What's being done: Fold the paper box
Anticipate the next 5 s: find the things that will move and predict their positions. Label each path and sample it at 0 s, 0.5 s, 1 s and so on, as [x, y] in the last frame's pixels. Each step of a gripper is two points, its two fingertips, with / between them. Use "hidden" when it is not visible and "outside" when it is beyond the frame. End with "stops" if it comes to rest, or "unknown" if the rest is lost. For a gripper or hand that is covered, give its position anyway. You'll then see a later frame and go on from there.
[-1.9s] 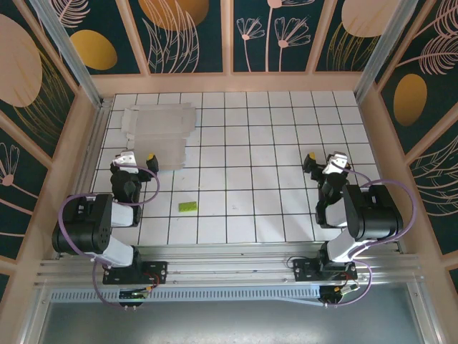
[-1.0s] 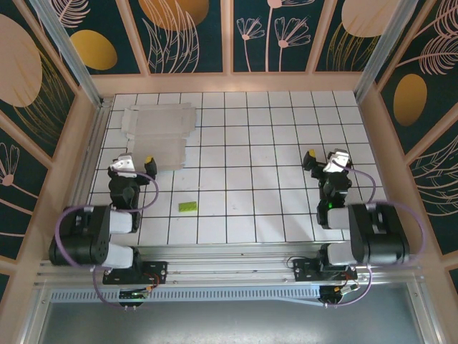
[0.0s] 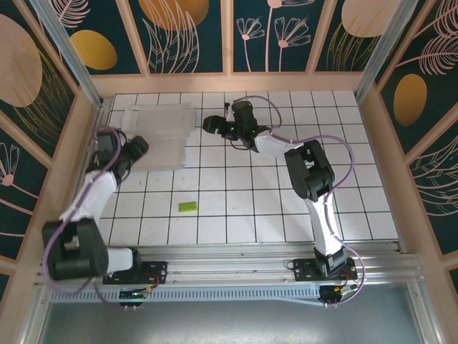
white and blue paper box: [158, 136] [158, 136] [159, 136] [162, 136] [199, 141] [211, 149] [210, 150] [212, 147] [227, 151] [232, 163] [234, 163]
robot's left gripper: [129, 155]/[142, 144] [110, 116]/[123, 108] [121, 119]/[131, 114] [130, 121]/[130, 121] [171, 107]/[171, 107] [190, 109]/[190, 109] [191, 111]/[191, 111] [189, 105]/[192, 110] [165, 111]/[183, 124] [171, 114]/[188, 135] [203, 111]/[210, 133]
robot's right gripper: [204, 125]/[217, 130] [213, 129]/[226, 134] [212, 137]/[223, 143] [215, 133]/[225, 140] [244, 102]/[262, 102] [237, 119]/[249, 104] [235, 125]/[239, 119] [234, 121]/[235, 119] [234, 123]/[235, 121] [244, 137]/[244, 133] [245, 135]/[246, 131]

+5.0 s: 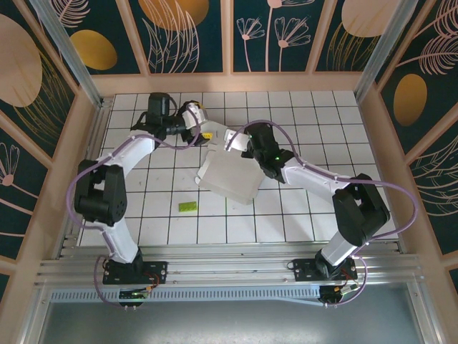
white and blue paper box: [234, 163] [234, 160] [240, 159] [241, 157] [241, 156] [240, 156] [238, 154] [236, 150] [238, 151] [241, 154] [242, 154]
robot's left gripper: [204, 111]/[210, 133] [208, 115]/[210, 122] [213, 126]/[214, 130] [221, 117]/[229, 130] [202, 116]/[210, 131] [209, 122]/[212, 128] [216, 123]/[216, 123] [224, 123]/[225, 124] [213, 126]/[220, 133] [216, 112]/[221, 108] [230, 124]/[233, 116]

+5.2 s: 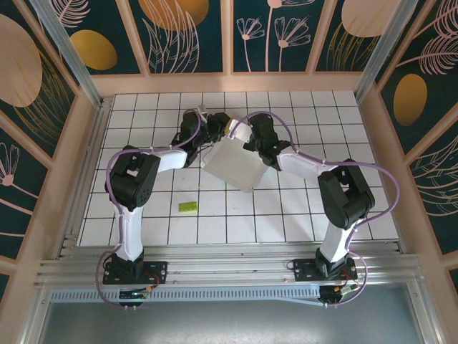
robot's left gripper: [230, 121]/[231, 117] [231, 120]/[231, 119] [230, 122]/[231, 121] [230, 122]/[231, 121] [230, 122]/[231, 121] [223, 126]/[228, 118] [200, 119]/[208, 117] [208, 135]/[216, 135] [215, 130]/[222, 130] [219, 131]/[223, 132] [224, 134]/[227, 134]
robot's right gripper: [249, 130]/[250, 127] [237, 125]/[250, 110] [246, 104]/[257, 102] [243, 121]/[250, 122] stops

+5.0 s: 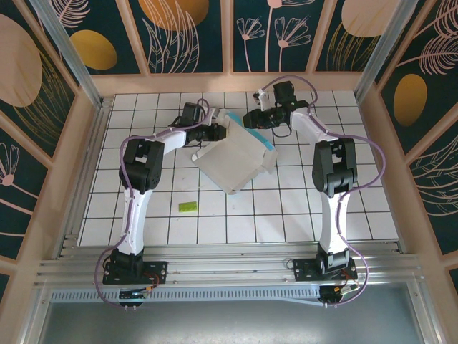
robot's left gripper: [225, 134]/[227, 134] [223, 139]/[226, 139] [202, 116]/[210, 117] [202, 110]/[209, 120] [212, 115]/[214, 122] [213, 123]/[215, 126] [216, 123]/[218, 124] [211, 124]/[220, 127] [211, 131]/[216, 134] [213, 133]/[215, 134] [216, 133]/[218, 133]
robot's right gripper: [242, 124]/[248, 124] [241, 125]/[247, 125] [238, 127]/[244, 126] stops

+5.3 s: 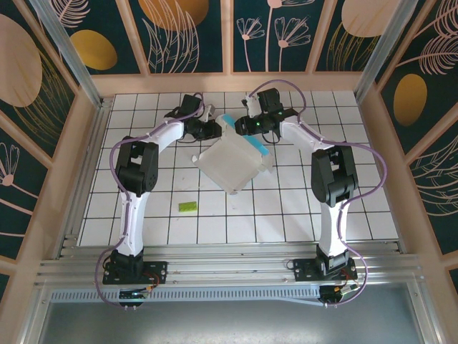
robot's left gripper: [219, 135]/[222, 134] [222, 134]/[227, 131] [216, 128]/[223, 131] [199, 139]/[208, 143] [211, 143]/[217, 145] [212, 143]/[219, 145] [209, 139]/[217, 142] [209, 121]/[215, 125] [219, 123]/[224, 128] [227, 122]/[229, 124] [228, 125]/[228, 125]
robot's right gripper: [236, 129]/[244, 127] [239, 128]/[246, 127] [238, 130]/[246, 128] [234, 131]/[248, 128] [234, 132]/[247, 130] [241, 134]/[252, 132] [245, 133]/[252, 132] [252, 130]/[258, 129] [251, 133]/[256, 132] stops

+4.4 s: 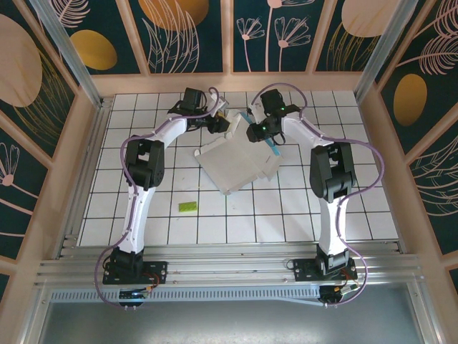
white and blue paper box: [238, 153] [238, 153] [238, 158] [235, 168] [239, 173] [241, 178] [245, 181] [245, 183] stops
robot's left gripper: [226, 121]/[230, 125] [228, 124]/[228, 124] [229, 131]/[229, 131] [224, 140]/[224, 140] [222, 146]/[222, 146] [224, 153]/[224, 153] [225, 154]/[225, 154] [226, 155]/[226, 155] [222, 153]/[230, 159] [201, 132]/[210, 142] [216, 141]/[219, 152]
robot's right gripper: [250, 137]/[256, 135] [252, 136]/[257, 133] [252, 138]/[257, 135] [247, 146]/[252, 140] [234, 150]/[250, 137] [230, 132]/[251, 123] [250, 139]/[263, 138] [249, 152]/[257, 152] [247, 157]/[255, 157] stops

